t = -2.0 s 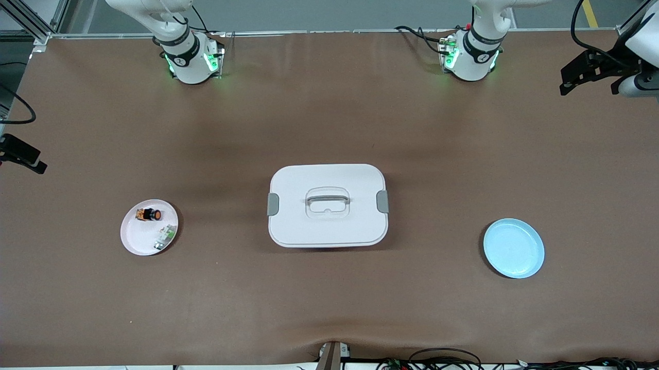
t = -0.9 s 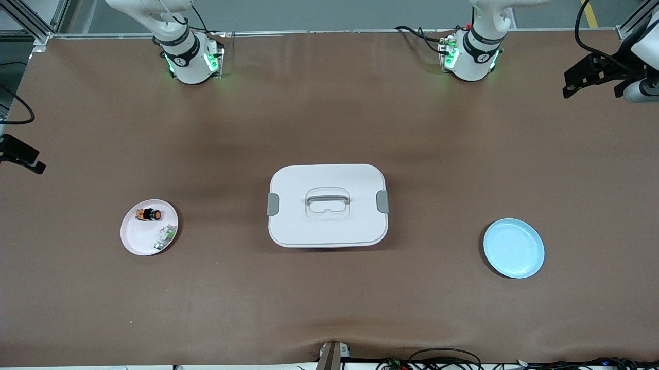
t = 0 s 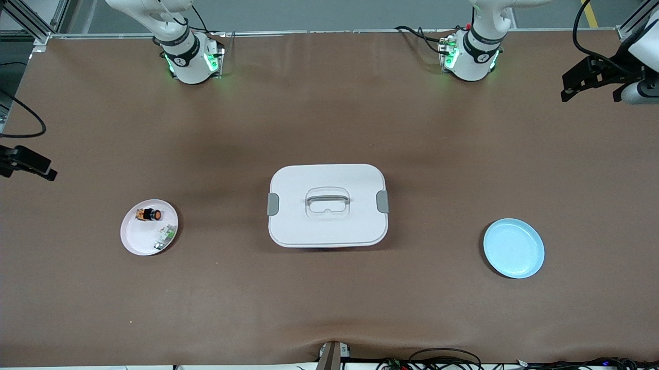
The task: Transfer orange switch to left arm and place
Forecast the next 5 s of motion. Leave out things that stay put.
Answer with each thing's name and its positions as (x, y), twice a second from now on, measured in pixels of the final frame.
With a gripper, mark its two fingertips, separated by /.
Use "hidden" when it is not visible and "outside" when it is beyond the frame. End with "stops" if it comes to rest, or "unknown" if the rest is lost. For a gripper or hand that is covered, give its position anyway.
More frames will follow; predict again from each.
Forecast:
orange and black switch: (148, 215) (148, 215) (148, 215) (148, 215) (148, 215) (148, 215) (148, 215) (148, 215) (150, 213) (159, 203) (174, 186)
robot's left gripper: (564, 98)/(611, 99) (566, 102)/(614, 103) (562, 108)/(610, 109) (557, 128)/(604, 129) (544, 136)/(589, 139) (547, 130)/(594, 133) stops
robot's right gripper: (13, 174)/(53, 177) (59, 193)/(93, 196) (95, 202)/(125, 205) (112, 213)/(140, 216) (120, 217)/(147, 220) (128, 215)/(154, 217) (132, 215)/(158, 217) (138, 215)/(157, 216) (138, 216)/(157, 216) (145, 203)/(163, 204) (154, 184)/(172, 188)

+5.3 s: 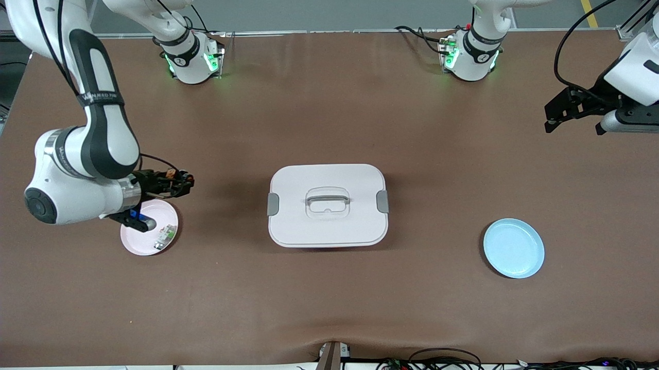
orange and black switch: (181, 178) (213, 164) (243, 158) (277, 154) (309, 153) (340, 151) (347, 150) stops
robot's left gripper: (548, 129)/(594, 131) (542, 113)/(589, 118) (493, 106)/(534, 117) (437, 102)/(475, 119) (403, 103)/(435, 121) (379, 107)/(410, 125) (367, 117)/(395, 132) (363, 133)/(387, 145) (348, 143)/(370, 152) (345, 151)/(362, 157) (344, 151)/(353, 154)
robot's right gripper: (172, 174)/(191, 181) (210, 161)/(227, 173) (241, 154)/(257, 169) (277, 151)/(291, 168) (310, 150)/(320, 171) (343, 147)/(350, 170) (353, 145)/(360, 168) stops

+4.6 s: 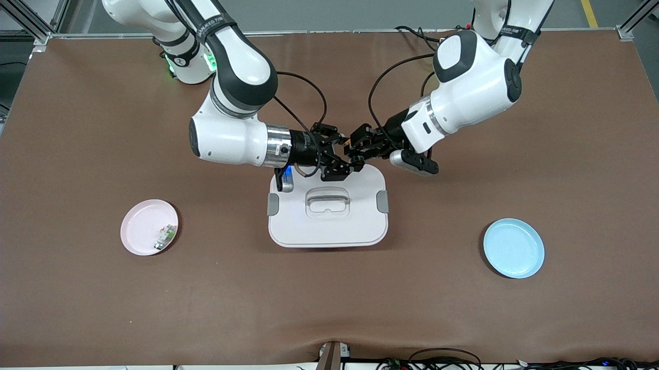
orange and black switch: (352, 148) (352, 148) (361, 155) (370, 162) (392, 169) (423, 177) (460, 184) (476, 191) (500, 204) (512, 225) (518, 242)
robot's left gripper: (345, 151)/(360, 157) (344, 151)/(353, 154) (344, 151)/(353, 154) (352, 155)/(361, 158) (381, 164)/(391, 167) (412, 174)/(423, 176) (451, 177)/(461, 182) (470, 184)/(480, 190) (498, 198)/(507, 206) (520, 221)/(526, 231) (518, 239)/(522, 250)
robot's right gripper: (355, 144)/(361, 167) (354, 143)/(361, 166) (355, 143)/(361, 166) (349, 143)/(357, 173) (307, 133)/(318, 166) (211, 119)/(231, 144) (171, 128)/(198, 144) (139, 140)/(169, 148) (98, 149)/(129, 152) (95, 144)/(127, 146) (63, 136)/(98, 139)

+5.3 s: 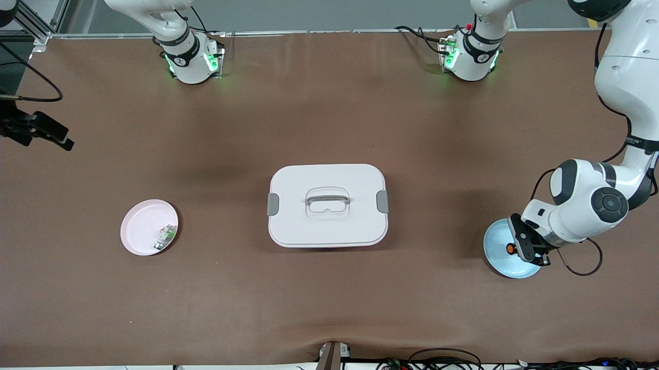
robot's left gripper: (517, 245)/(521, 255) (512, 250)/(515, 260) (513, 250)/(516, 261) (515, 244)/(522, 270) (516, 236)/(527, 265) (519, 221)/(536, 251) (507, 212)/(529, 239) (497, 208)/(523, 232) (491, 207)/(521, 227) (493, 200)/(528, 214) (496, 195)/(534, 204)

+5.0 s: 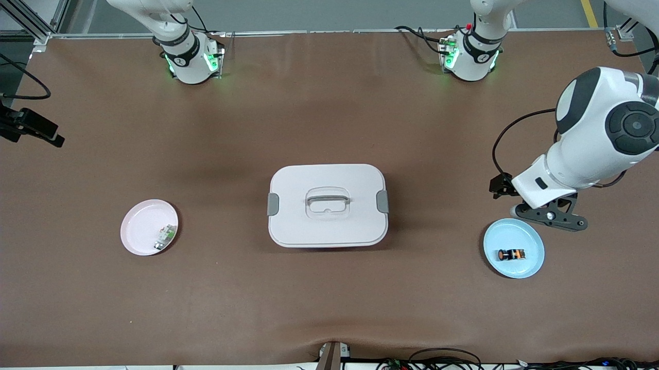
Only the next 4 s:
robot's left gripper: (496, 195)/(534, 204) (491, 192)/(529, 193) (515, 189)/(556, 187) (531, 170)/(576, 167) (538, 164)/(584, 162) (546, 151)/(591, 151) (556, 116)/(601, 115) (556, 91)/(601, 90) (559, 93)/(604, 92)

